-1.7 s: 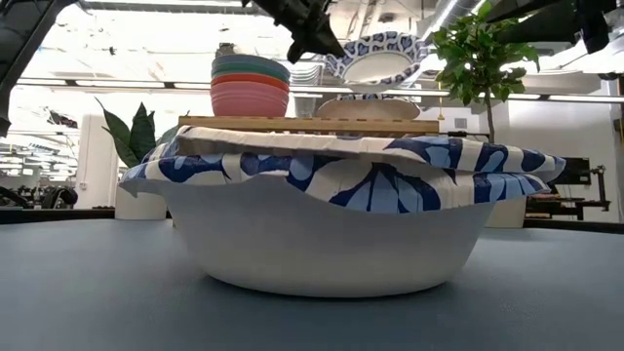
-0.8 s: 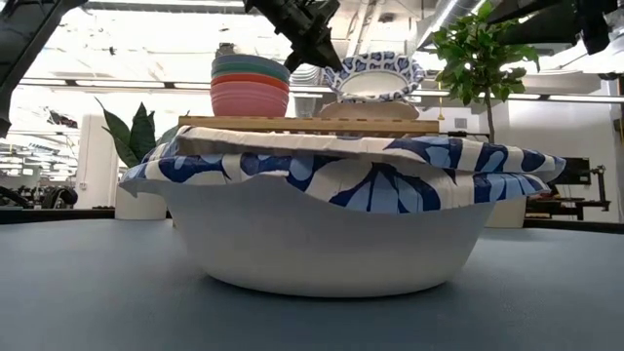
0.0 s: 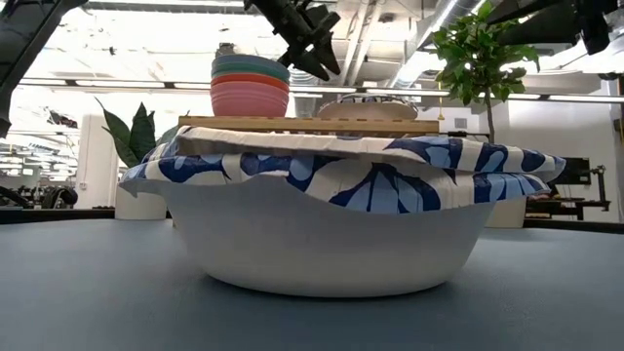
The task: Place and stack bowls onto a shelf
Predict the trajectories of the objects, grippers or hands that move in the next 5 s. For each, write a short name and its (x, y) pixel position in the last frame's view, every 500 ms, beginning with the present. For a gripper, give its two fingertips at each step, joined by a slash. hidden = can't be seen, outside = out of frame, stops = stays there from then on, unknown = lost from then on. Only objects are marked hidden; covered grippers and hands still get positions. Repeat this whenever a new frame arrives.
robot's left gripper: (328, 77)/(338, 71) (332, 28)/(338, 18) outside (199, 21)/outside (178, 33)/outside (200, 63)/(197, 43) (188, 130)/(187, 120) (182, 117)/(193, 97) (174, 134)/(194, 104) (168, 168)/(194, 132) (171, 161)/(199, 124)
robot's right gripper: (488, 20)/(498, 42) (488, 20)/(498, 42) (489, 23)/(499, 47) (490, 30)/(500, 55) (492, 32)/(501, 57) (484, 38)/(495, 61) (482, 20)/(493, 51) (480, 16)/(491, 48) (490, 9)/(499, 43) stops

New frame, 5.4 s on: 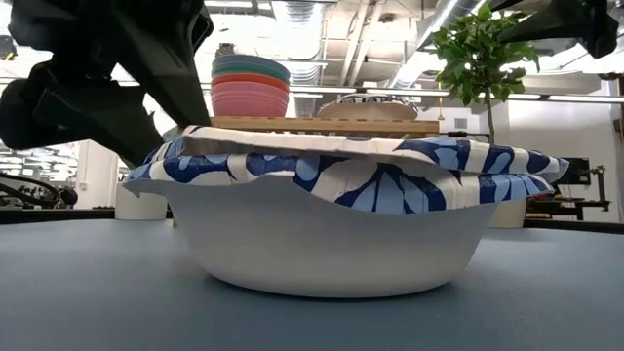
blue patterned paper bowl: (353, 193) (363, 191) (368, 178) (357, 125) (362, 33) (349, 3) (358, 12) (364, 10) (372, 38) (373, 76) (372, 85)
blue patterned paper bowl: (336, 223) (346, 224) (354, 224) stops
robot's left gripper: (175, 169)/(201, 138) (190, 159)/(195, 154) (217, 149)/(217, 149) (244, 63)/(244, 63) outside outside (304, 11)/(304, 11) outside (332, 17)/(332, 17) (337, 52)/(337, 52) (333, 61)/(333, 61)
robot's right gripper: (493, 9)/(500, 42) (493, 9)/(500, 42) (493, 9)/(500, 41) (493, 9)/(500, 42) (493, 9)/(500, 42) (490, 11)/(497, 43) (483, 19)/(492, 48) (484, 22)/(493, 50) (485, 25)/(494, 52) (486, 30)/(496, 56) (479, 39)/(490, 61)

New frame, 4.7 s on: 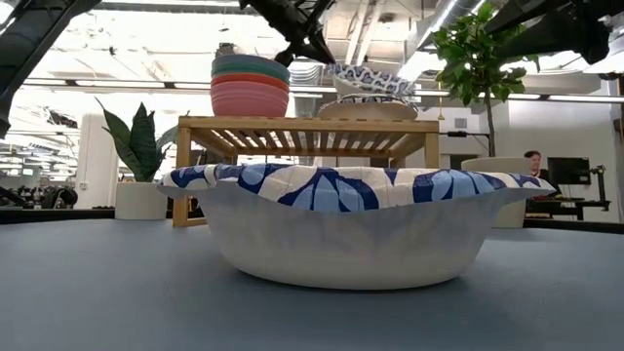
blue patterned paper bowl: (371, 86) (372, 84) (374, 81) (372, 85) (372, 91) (371, 98) stops
robot's left gripper: (333, 60)/(333, 60) (334, 58)/(334, 58) (336, 56)/(336, 56) (334, 60)/(334, 60) (331, 63)/(332, 62) (330, 65)/(337, 57) outside outside outside (211, 69)/(216, 56) (241, 156)/(248, 144)
robot's right gripper: (486, 32)/(496, 57) (476, 42)/(489, 64) (476, 44)/(489, 66) (476, 44)/(488, 66) (477, 45)/(489, 67) (477, 44)/(489, 67) (477, 44)/(489, 67) (477, 44)/(490, 68) (478, 44)/(490, 68) (484, 49)/(495, 74) (484, 49)/(495, 74)

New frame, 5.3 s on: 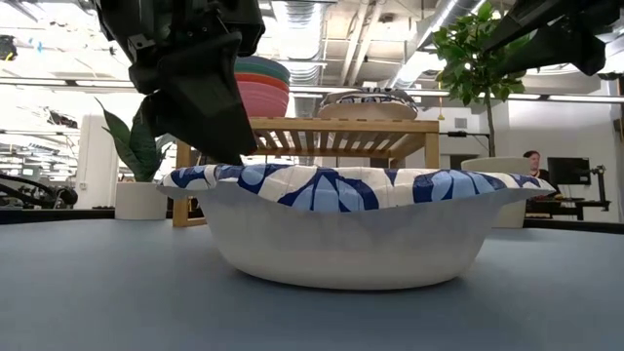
blue patterned paper bowl: (354, 224) (341, 204) (332, 194) (334, 207) (340, 135) (341, 6) hidden (342, 14) (356, 47) (367, 45) (371, 32)
robot's left gripper: (238, 163)/(248, 150) (238, 180)/(254, 165) (227, 225)/(242, 216) (238, 215)/(240, 214) (262, 122)/(262, 122) outside outside (302, 9)/(302, 9) (324, 56)/(324, 56) (331, 66)/(331, 65) (337, 24)/(337, 24)
robot's right gripper: (484, 49)/(494, 74) (484, 49)/(494, 74) (483, 49)/(494, 74) (483, 49)/(494, 74) (483, 49)/(494, 74) (483, 50)/(494, 74) (484, 52)/(495, 75) (474, 63)/(487, 83) (466, 68)/(482, 87) stops

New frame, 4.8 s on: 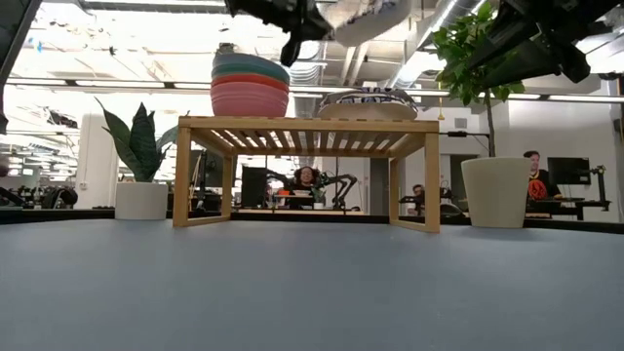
blue patterned paper bowl: (371, 20) (371, 48) (371, 76) (369, 80) (369, 91) (367, 94) stops
robot's left gripper: (338, 38)/(338, 37) (337, 45)/(337, 45) (339, 79)/(339, 79) (336, 83)/(336, 83) (334, 87)/(336, 84) (331, 90)/(337, 81) (327, 94)/(335, 86) (331, 91)/(338, 83) (329, 14)/outside outside outside
robot's right gripper: (466, 68)/(482, 87) (467, 68)/(482, 87) (468, 71)/(484, 89) (468, 71)/(484, 89) (468, 71)/(484, 89) (468, 71)/(484, 89) (468, 71)/(484, 89) (468, 71)/(484, 89) (464, 65)/(480, 85) (449, 29)/(458, 54) outside

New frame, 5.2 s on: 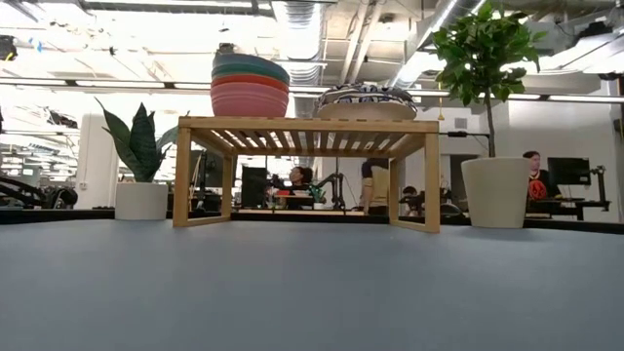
robot's left gripper: outside outside outside (142, 13)/outside (145, 29)/outside (153, 86)/(136, 62) (155, 89)/(140, 67) stops
robot's right gripper: outside outside outside/(503, 26) (504, 50)/(504, 74) (496, 93)/(499, 116) (496, 91)/(497, 111) (495, 97)/(497, 112) stops

